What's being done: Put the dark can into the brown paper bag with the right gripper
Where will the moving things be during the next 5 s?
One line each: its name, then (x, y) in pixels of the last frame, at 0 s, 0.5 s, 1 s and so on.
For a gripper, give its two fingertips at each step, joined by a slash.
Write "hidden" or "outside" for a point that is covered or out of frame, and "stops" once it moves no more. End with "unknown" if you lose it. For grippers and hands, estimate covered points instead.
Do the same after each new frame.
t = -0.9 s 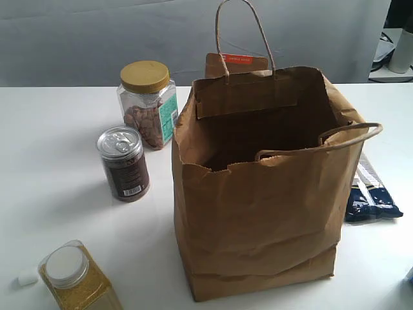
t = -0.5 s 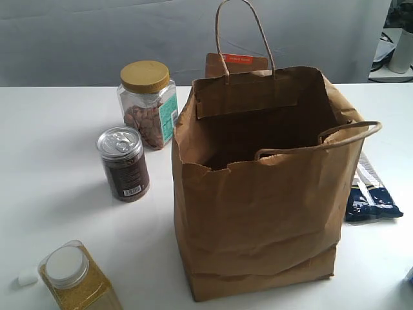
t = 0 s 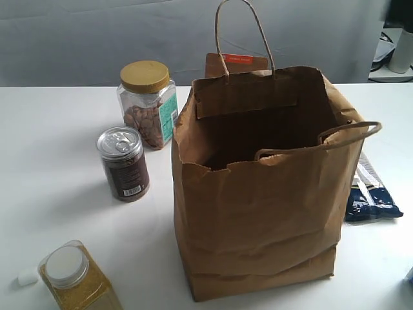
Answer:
dark can: (124, 164) (124, 164) (124, 164) (124, 164) (124, 161) (106, 129) (90, 68) (117, 35) (186, 42) (261, 88) hidden
robot's right gripper: outside (107, 62)/(124, 58) (77, 125)/(136, 114) (87, 154)/(142, 141) (99, 157)/(143, 147) (65, 112)/(117, 103) (47, 42)/(109, 25) outside outside (234, 41)/(298, 37) (226, 69)/(288, 68)

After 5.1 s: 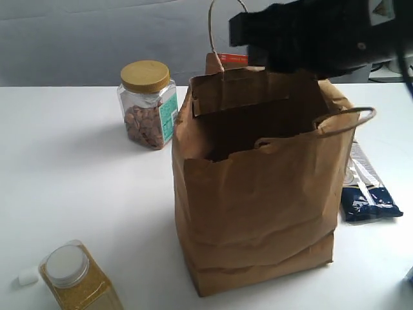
brown paper bag: (259, 174) (268, 176) stops
robot's right gripper: (244, 59)/(287, 60) outside outside outside outside outside outside outside stops

